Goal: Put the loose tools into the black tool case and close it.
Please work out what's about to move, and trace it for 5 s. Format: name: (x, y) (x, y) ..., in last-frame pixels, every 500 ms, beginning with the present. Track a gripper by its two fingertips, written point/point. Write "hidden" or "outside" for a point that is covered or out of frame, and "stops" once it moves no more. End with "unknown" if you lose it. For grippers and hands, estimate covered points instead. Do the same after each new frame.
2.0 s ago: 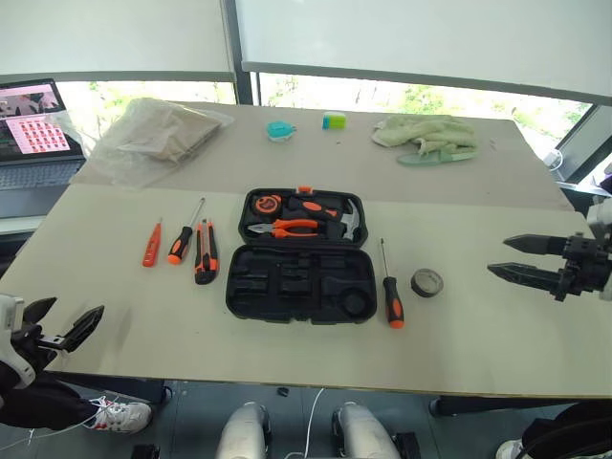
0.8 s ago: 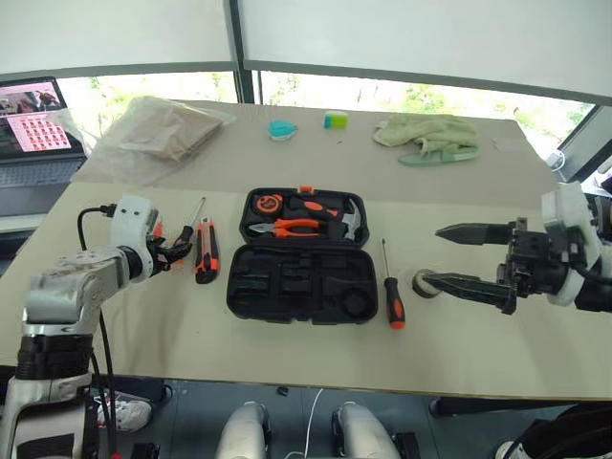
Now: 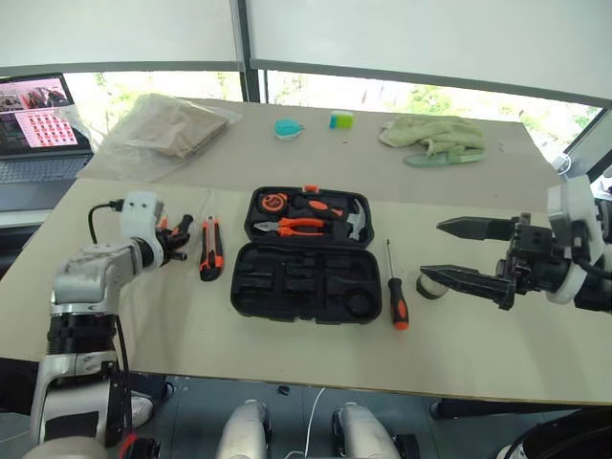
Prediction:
black and orange screwdriver: (187, 223) (251, 237) (290, 250) (294, 250) (298, 249) (301, 249) (302, 251) (298, 250) (292, 251) stops
left gripper: (180, 229)/(189, 235) (234, 239)/(239, 247) (270, 247)/(272, 257) (278, 245)/(277, 254) (285, 243)/(282, 250) (292, 243)/(288, 249) (304, 249)/(301, 254) (298, 242)/(285, 274) (297, 251)/(278, 293) (294, 245)/(280, 289) (293, 241)/(281, 285)
right gripper: (436, 226)/(420, 269) (443, 242)/(422, 283) (453, 251)/(428, 291) (451, 251)/(426, 290) (449, 251)/(423, 289) (450, 251)/(422, 289) (452, 251)/(424, 288) (536, 320)/(495, 342) (476, 303)/(438, 320) (419, 301)/(385, 311) (418, 296)/(400, 298)

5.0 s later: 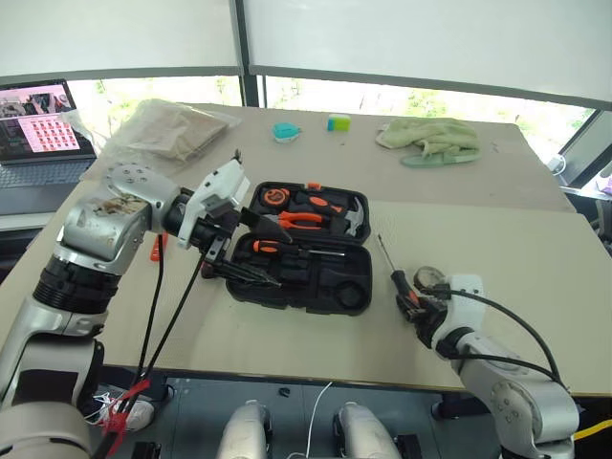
black and orange screwdriver: (402, 281) (374, 265) (333, 262) (327, 262) (323, 262) (323, 262) (323, 263) (318, 263) (331, 264) (324, 264) (330, 264)
left gripper: (293, 241)/(281, 285) (274, 242)/(267, 286) (252, 243)/(251, 286) (256, 240)/(255, 283) (258, 235)/(258, 278) (255, 234)/(258, 277) (253, 234)/(258, 275) (185, 247)/(216, 273) (108, 271)/(151, 278) (150, 237)/(184, 250) (164, 232)/(172, 239)
right gripper: (418, 296)/(400, 298) (390, 271)/(382, 280) (350, 254)/(354, 272) (347, 240)/(345, 266) (341, 222)/(335, 251) (331, 228)/(328, 255) (321, 234)/(320, 259) (377, 228)/(370, 255) (393, 216)/(387, 261) (382, 223)/(368, 272) (388, 224)/(368, 273)

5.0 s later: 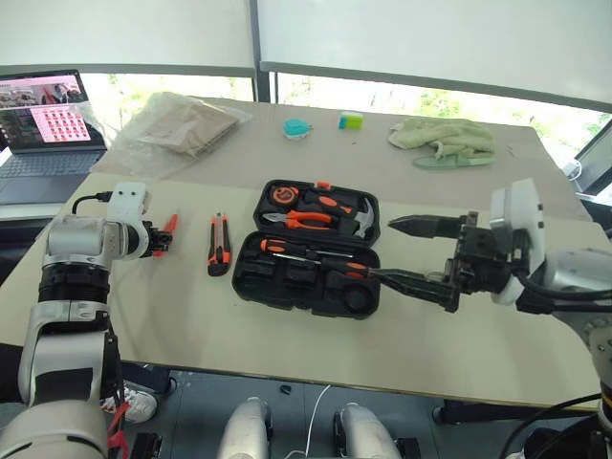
orange voltage tester pen: (166, 235) (210, 201) (282, 259) (281, 261) (280, 263) (279, 265) (277, 265) (276, 265) (275, 266) (270, 266) (281, 264)
roll of black tape: (438, 286) (440, 287) (433, 284) (435, 284) (434, 283) (433, 283) (436, 284) (434, 283) (433, 282) (427, 280) (439, 286)
left gripper: (164, 232)/(172, 239) (207, 201)/(214, 208) (263, 254)/(261, 262) (264, 253)/(261, 265) (268, 252)/(263, 269) (272, 251)/(265, 273) (274, 228)/(270, 251) (278, 257)/(275, 262) (277, 259)/(274, 265) (226, 236)/(224, 243) (139, 258)/(169, 269)
right gripper: (388, 224)/(368, 273) (414, 246)/(394, 289) (420, 256)/(398, 299) (423, 258)/(399, 301) (423, 259)/(398, 300) (423, 259)/(397, 299) (417, 265)/(393, 305) (414, 272)/(391, 311) (415, 270)/(391, 309) (403, 255)/(382, 295) (384, 248)/(368, 290)

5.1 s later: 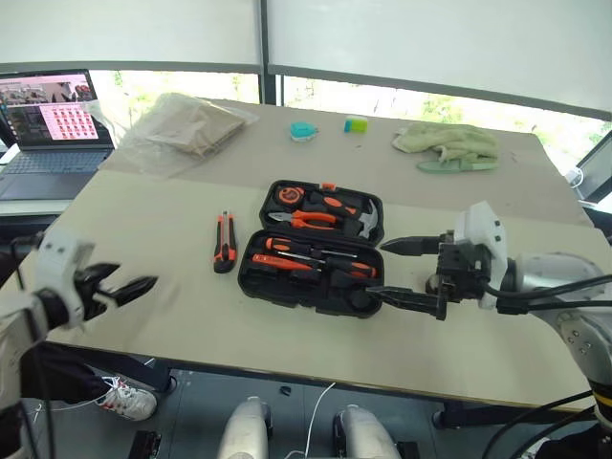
orange and black utility knife: (225, 243) (214, 246) (209, 245) (228, 190) (291, 283) (289, 289) stops
roll of black tape: (442, 288) (432, 283) (433, 282) (438, 286) (436, 285) (436, 285) (437, 285) (435, 284) (433, 283) (430, 282) (435, 284)
left gripper: (121, 265)/(158, 277) (187, 233)/(218, 247) (210, 232)/(223, 243) (224, 186)/(234, 200) (278, 282)/(286, 297) (282, 267)/(277, 301) (283, 271)/(278, 276) (290, 251)/(287, 268) (302, 226)/(302, 258) (315, 202)/(317, 248) (332, 223)/(326, 269)
right gripper: (380, 247)/(365, 290) (380, 251)/(364, 294) (378, 252)/(358, 296) (389, 259)/(369, 304) (395, 263)/(373, 306) (398, 262)/(375, 305) (399, 260)/(376, 302) (444, 278)/(417, 314) (501, 301)/(467, 330) (557, 323)/(518, 345) (465, 275)/(440, 302)

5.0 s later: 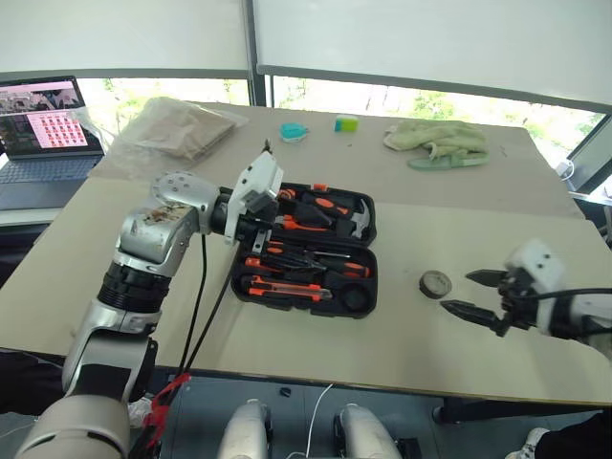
black tool case: (307, 251) (307, 251) (306, 251) (307, 251) (308, 251) (312, 254) (319, 267) (321, 287) (322, 304) (321, 304) (326, 290)
black and orange screwdriver: (298, 251) (298, 251) (297, 251) (298, 250) (299, 250) (301, 253) (307, 267) (308, 287) (308, 304) (307, 305) (311, 295)
black and orange screwdriver: (328, 266) (328, 266) (327, 266) (328, 265) (329, 265) (332, 268) (340, 281) (342, 303) (344, 321) (343, 321) (346, 311)
orange voltage tester pen: (278, 266) (278, 266) (277, 266) (278, 265) (278, 265) (281, 269) (287, 285) (288, 309) (288, 328) (287, 329) (292, 319)
orange and black utility knife: (289, 289) (289, 289) (288, 289) (289, 289) (289, 288) (293, 292) (300, 310) (301, 337) (301, 359) (300, 359) (305, 347)
roll of black tape: (435, 284) (445, 284) (376, 276) (358, 296) (356, 296) (361, 299) (373, 314) (379, 340) (383, 361) (382, 361) (385, 349)
left gripper: (332, 223)/(326, 269) (326, 223)/(322, 268) (315, 239)/(306, 284) (314, 238)/(308, 282) (279, 231)/(283, 260) (239, 243)/(240, 250) (240, 263)/(241, 272) (229, 271)/(233, 284) (229, 272)/(234, 286) (258, 252)/(257, 258) (260, 238)/(259, 243)
right gripper: (465, 275)/(440, 302) (444, 278)/(427, 291) (368, 278)/(359, 289) (350, 289)/(348, 317) (382, 266)/(373, 293) (407, 264)/(404, 270) (399, 280)/(398, 287) (419, 295)/(414, 306) (426, 296)/(420, 307) (396, 265)/(395, 269) (389, 255)/(389, 260)

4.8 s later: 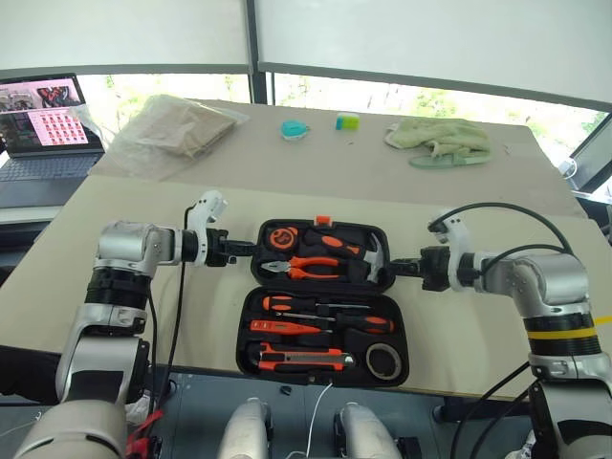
black tool case: (323, 303) (330, 271) (333, 250) (317, 277) (319, 286) (328, 284) (335, 283) (332, 283) (330, 281) (328, 278) (326, 275)
black and orange screwdriver: (309, 304) (314, 283) (318, 259) (307, 262) hidden hidden hidden hidden hidden hidden hidden
black and orange screwdriver: (344, 320) (348, 297) (349, 273) (338, 279) hidden hidden hidden hidden hidden hidden hidden
orange voltage tester pen: (289, 328) (296, 305) (298, 275) (285, 275) hidden hidden hidden hidden hidden hidden hidden
orange and black utility knife: (302, 358) (309, 332) (310, 300) (292, 300) hidden hidden hidden hidden hidden hidden hidden
roll of black tape: (383, 360) (386, 333) (382, 306) (364, 312) hidden hidden hidden hidden hidden hidden hidden
left gripper: (259, 248)/(258, 252) (262, 223)/(261, 229) (264, 208)/(265, 215) (229, 231)/(240, 240) (185, 234)/(208, 255) (233, 248)/(241, 260) (276, 253)/(274, 258) (319, 270)/(316, 276) (331, 273)/(328, 278) (333, 271)/(330, 276) (336, 270)/(333, 275)
right gripper: (386, 265)/(385, 270) (394, 240)/(393, 245) (405, 230)/(401, 238) (411, 274)/(401, 287) (427, 325)/(417, 348) (407, 313)/(401, 324) (394, 311)/(391, 315) (367, 323)/(365, 327) (358, 324)/(356, 329) (353, 324)/(351, 328) (349, 324)/(346, 328)

